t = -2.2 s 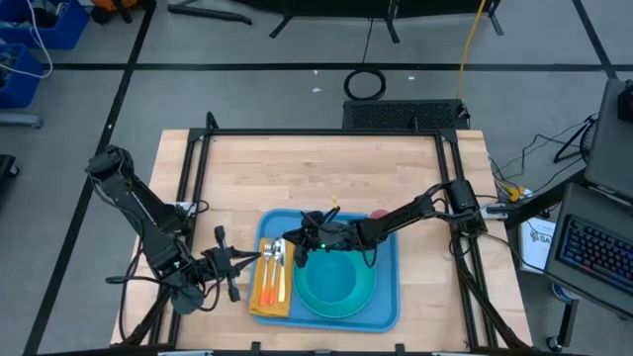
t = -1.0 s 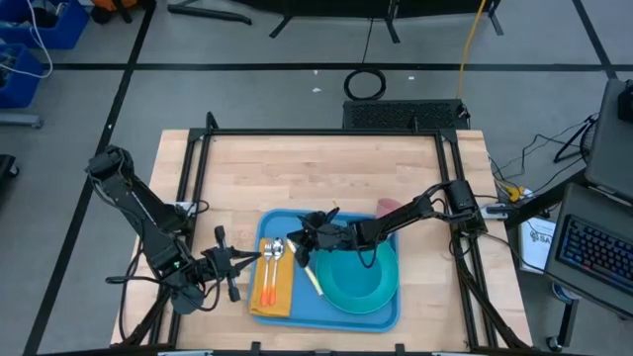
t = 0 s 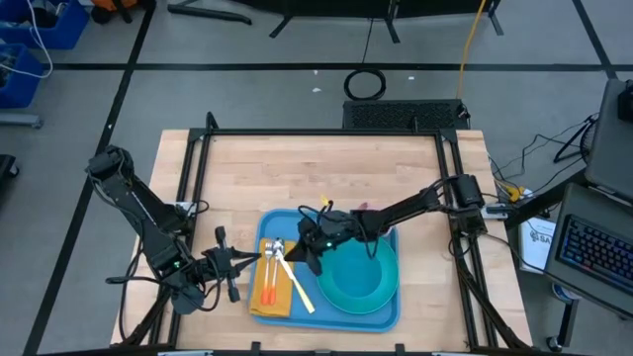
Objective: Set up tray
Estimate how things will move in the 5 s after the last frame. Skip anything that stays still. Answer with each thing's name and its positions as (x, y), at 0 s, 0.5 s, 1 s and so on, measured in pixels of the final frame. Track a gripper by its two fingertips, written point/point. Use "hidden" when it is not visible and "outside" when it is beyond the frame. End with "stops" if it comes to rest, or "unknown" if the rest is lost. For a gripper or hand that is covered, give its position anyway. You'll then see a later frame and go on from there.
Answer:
pink cup: (370, 217) (370, 216) (371, 216) (373, 216) (374, 217) (380, 208) (387, 199) (384, 189) (375, 177) (364, 167) (357, 163)
teal bowl: (340, 239) (350, 253) (350, 253) (350, 253) (350, 253) (349, 260) (348, 266) (347, 269) stops
robot's left gripper: (262, 255)/(263, 256) (262, 254)/(262, 255) (263, 252)/(263, 253) (262, 252)/(262, 254) (262, 252)/(262, 253) (263, 244)/(264, 245) (265, 241)/(266, 242) (266, 244)/(266, 245) (266, 244)/(266, 246) (266, 249)/(266, 250) (265, 254)/(265, 256)
robot's right gripper: (283, 258)/(283, 258) (311, 266)/(311, 266) (306, 295)/(305, 281) (293, 310)/(292, 299) (299, 285)/(305, 274) (302, 295)/(309, 284) (295, 302)/(302, 292) (288, 303)/(295, 294) (295, 309)/(292, 296) (312, 283)/(301, 273) (305, 276)/(294, 271)

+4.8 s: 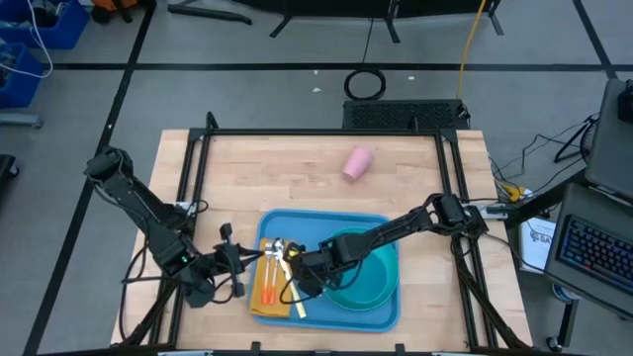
cream-handled knife: (291, 283) (291, 283) (291, 283) (291, 283) (290, 283) (290, 283) (289, 284) (286, 284) (278, 287) stops
pink cup: (357, 163) (357, 163) (368, 170) (380, 181) (384, 185) (387, 190) (386, 186) (376, 177) (364, 168) (366, 169) (369, 171)
green plate: (357, 269) (357, 269) (357, 269) (357, 269) (357, 268) (356, 267) (353, 265) (348, 264) (337, 259) (334, 258) (332, 257)
robot's left gripper: (265, 252)/(265, 254) (264, 258)/(264, 259) (263, 259)/(263, 260) (263, 260)/(263, 261) (260, 261)/(260, 263) (258, 262)/(258, 263) (257, 264)/(257, 265) (257, 262)/(257, 264) (256, 260)/(256, 262) (253, 263)/(254, 264) (264, 267)/(264, 268)
robot's right gripper: (306, 276)/(295, 269) (305, 279)/(294, 275) (292, 279)/(282, 272) (294, 297)/(290, 285) (290, 304)/(294, 293) (292, 299)/(297, 288) (291, 297)/(294, 286) (290, 296)/(294, 285) (286, 293)/(287, 291) (282, 296)/(282, 295) (283, 310)/(282, 300)

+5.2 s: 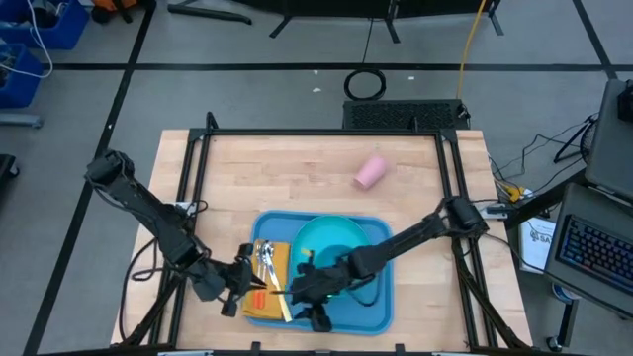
cream-handled knife: (277, 286) (277, 286) (277, 286) (277, 286) (276, 287) (275, 287) (274, 281) (271, 273) (268, 269) stops
pink cup: (371, 172) (381, 181) (383, 183) (383, 183) (376, 177) (367, 169) (361, 165) (367, 169) (377, 177) (380, 180) (381, 181)
robot's left gripper: (267, 286)/(266, 288) (281, 289)/(276, 302) (282, 290)/(277, 298) (284, 294)/(278, 301) (284, 296)/(279, 301) (284, 296)/(282, 298) (284, 288)/(281, 289) (276, 282)/(274, 283) (275, 276)/(273, 275) (270, 282)/(268, 282) (268, 277)/(266, 276)
robot's right gripper: (293, 318)/(291, 305) (327, 308)/(323, 296) (334, 301)/(330, 290) (334, 301)/(331, 289) (332, 295)/(330, 284) (332, 295)/(331, 284) (332, 295)/(331, 284) (332, 295)/(331, 283) (332, 288)/(332, 277) stops

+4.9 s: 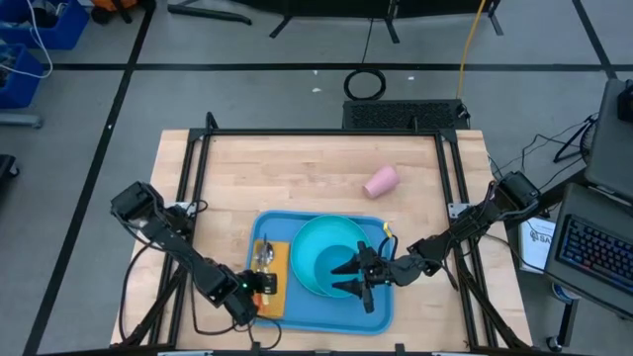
pink cup: (382, 182) (377, 177) (370, 172) (363, 166) (368, 170) (375, 176) (378, 180) (375, 177) (369, 171) stops
robot's left gripper: (267, 279)/(264, 278) (269, 275)/(266, 275) (273, 278)/(267, 277) (276, 272)/(271, 272) (274, 274)/(269, 274) (270, 269)/(266, 270) (274, 273)/(270, 275) (276, 264)/(272, 266) (274, 262)/(275, 269) (270, 280)/(271, 287) (269, 284)/(269, 292)
robot's right gripper: (332, 284)/(331, 273) (332, 283)/(331, 273) (331, 283)/(331, 272) (331, 283)/(331, 272) (331, 281)/(331, 270) (331, 281)/(331, 270) (331, 281)/(331, 270) (331, 281)/(331, 270) (334, 289)/(333, 276) (347, 310)/(345, 301) (363, 310)/(362, 303)

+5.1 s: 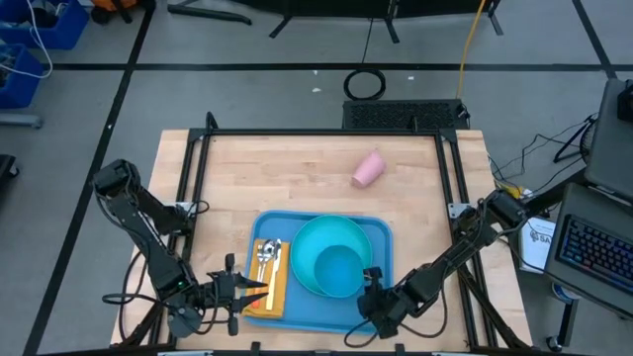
green plate: (331, 256) (331, 256) (331, 256) (331, 257) (331, 262) (331, 274) (330, 284) stops
teal bowl: (338, 270) (331, 263) (327, 257) (325, 257) (325, 263) (322, 276) (320, 286) (320, 286) (320, 286) (323, 283) (330, 276)
robot's right gripper: (362, 310)/(361, 302) (353, 298)/(350, 286) (347, 301)/(343, 287) (344, 297)/(342, 289) (346, 300)/(346, 299) (349, 319)/(349, 318) (347, 330)/(343, 322) (342, 328)/(338, 320) (339, 316)/(333, 303) (337, 308)/(334, 298) (338, 302)/(338, 301)

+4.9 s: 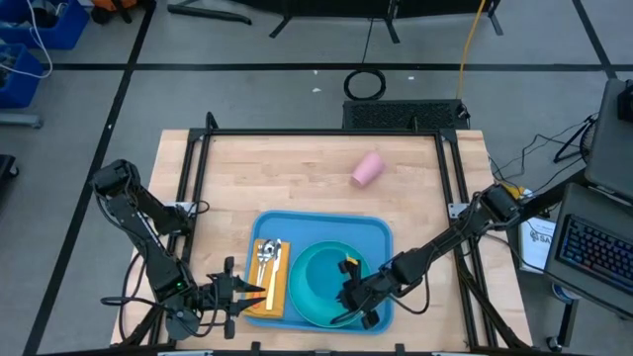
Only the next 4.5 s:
robot's left gripper: (266, 290)/(266, 298) (266, 290)/(266, 298) (266, 290)/(266, 298) (266, 290)/(266, 298) (266, 291)/(266, 299) (266, 290)/(266, 298) (268, 289)/(269, 297) (270, 286)/(271, 294) (276, 283)/(277, 291) (277, 285)/(278, 292)
robot's right gripper: (338, 301)/(338, 300) (342, 303)/(341, 302) (347, 310)/(347, 309) (347, 312)/(343, 303) (344, 313)/(339, 302) (344, 292)/(340, 281) (361, 196)/(363, 187) (376, 153)/(381, 148) (379, 155)/(383, 151) (377, 176)/(379, 174)

